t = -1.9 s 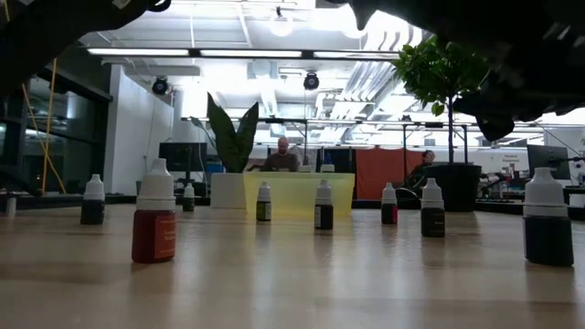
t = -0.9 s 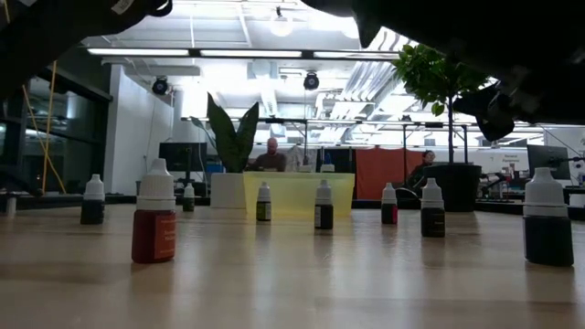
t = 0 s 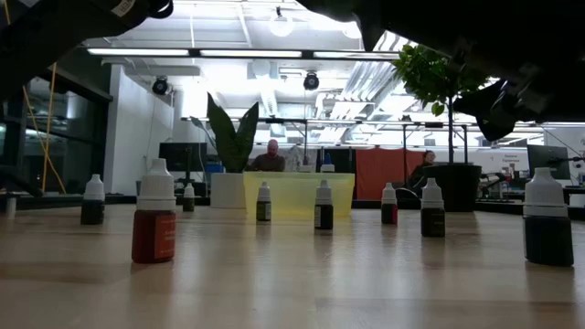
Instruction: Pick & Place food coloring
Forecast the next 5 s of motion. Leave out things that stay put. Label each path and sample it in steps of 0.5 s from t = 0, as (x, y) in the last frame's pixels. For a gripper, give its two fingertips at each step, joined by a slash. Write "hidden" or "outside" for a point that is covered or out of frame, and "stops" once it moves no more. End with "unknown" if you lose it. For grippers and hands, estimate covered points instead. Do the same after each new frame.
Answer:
pink-capped bottle with white label: hidden hidden (405, 80) (337, 102) (302, 139) (296, 159) (291, 176) (291, 179) (290, 180) (289, 181) (294, 179)
robot's left gripper: outside outside (430, 59)/(444, 53) (326, 91)/(336, 90) (298, 128)/(307, 129) (294, 148)/(302, 149) (288, 163)/(296, 163) (289, 167)/(297, 167) (288, 169)/(296, 169) (286, 171)/(296, 171) (293, 170)/(305, 170)

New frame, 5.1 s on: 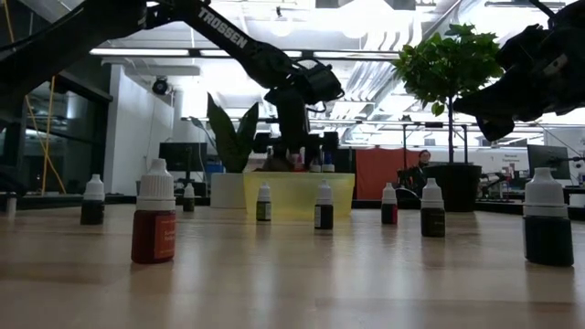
robot's left gripper: (294, 168)/(306, 168) (290, 167)/(302, 168) (291, 168)/(304, 170) (289, 157)/(306, 159) (311, 122)/(327, 124) (297, 102)/(310, 101) (220, 108)/(235, 107) (162, 137)/(181, 137) (139, 172)/(159, 174) (138, 187)/(158, 189) (140, 188)/(157, 190)

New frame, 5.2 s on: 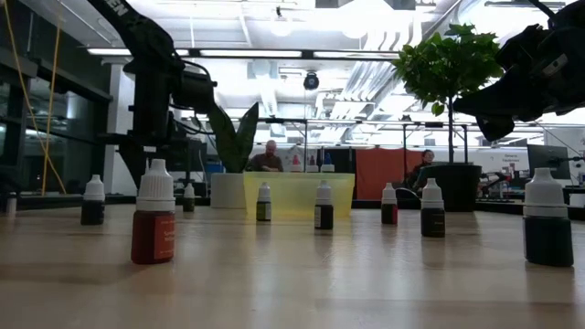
small dark green dropper bottle: hidden hidden hidden hidden (197, 137) (269, 133) (301, 159) (315, 182) (320, 192) stops
robot's left gripper: (141, 188)/(153, 190) (142, 193)/(152, 194) (146, 193)/(148, 193) (150, 169)/(154, 169) (195, 128)/(198, 126) (275, 128)/(278, 126) (302, 155)/(305, 154) (319, 176)/(322, 176) (324, 191)/(326, 191) stops

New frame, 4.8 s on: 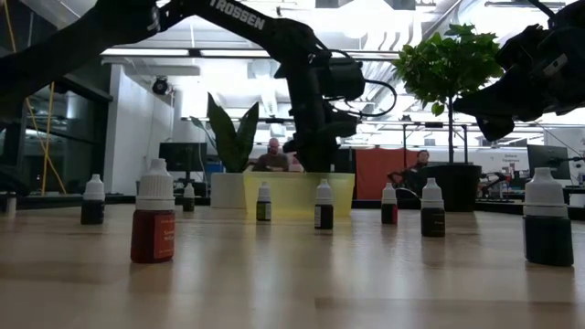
small dark green dropper bottle: (318, 193) (314, 194) (311, 195) (307, 197) stops
robot's left gripper: (322, 188)/(324, 188) (318, 189)/(320, 189) (306, 194)/(308, 194) (303, 194)/(307, 195) (299, 193)/(307, 195) (306, 170)/(318, 170) (333, 150)/(343, 145) (400, 166)/(406, 167) (426, 177)/(434, 178) (431, 187)/(439, 189) (428, 192)/(436, 194)

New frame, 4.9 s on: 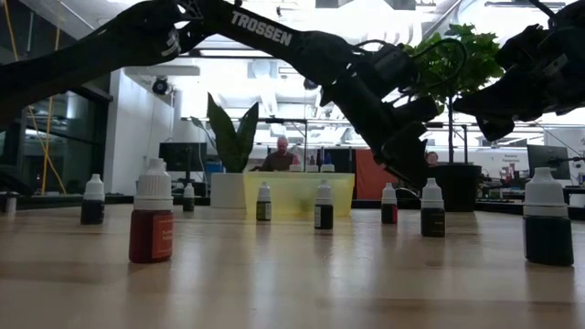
small dark dropper bottle: hidden hidden hidden hidden (398, 169) (349, 165) (336, 182) (326, 188) (324, 192) (324, 195) (324, 198)
robot's left gripper: (429, 192)/(436, 194) (430, 201)/(438, 203) (433, 198)/(438, 200) (429, 192)/(429, 192) (392, 152)/(394, 152) (343, 156)/(344, 155) (340, 179)/(341, 178) (328, 176)/(330, 176) (332, 185)/(333, 185) (333, 189)/(334, 189) (334, 194)/(335, 194)

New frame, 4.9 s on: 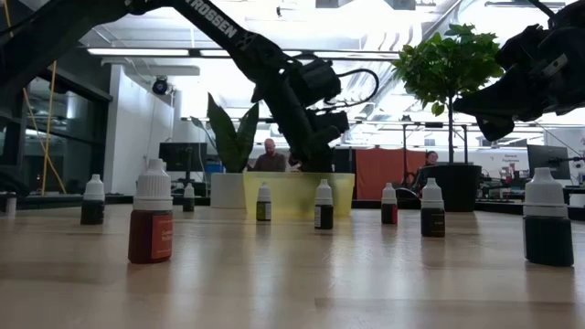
robot's left gripper: (335, 193)/(335, 193) (331, 195)/(333, 195) (331, 195)/(333, 195) (337, 186)/(340, 186) (334, 163)/(343, 161) (349, 106)/(355, 99) (382, 128)/(375, 121) (391, 156)/(380, 154) (397, 184)/(390, 185) (399, 197)/(394, 201) (391, 201)/(389, 203)

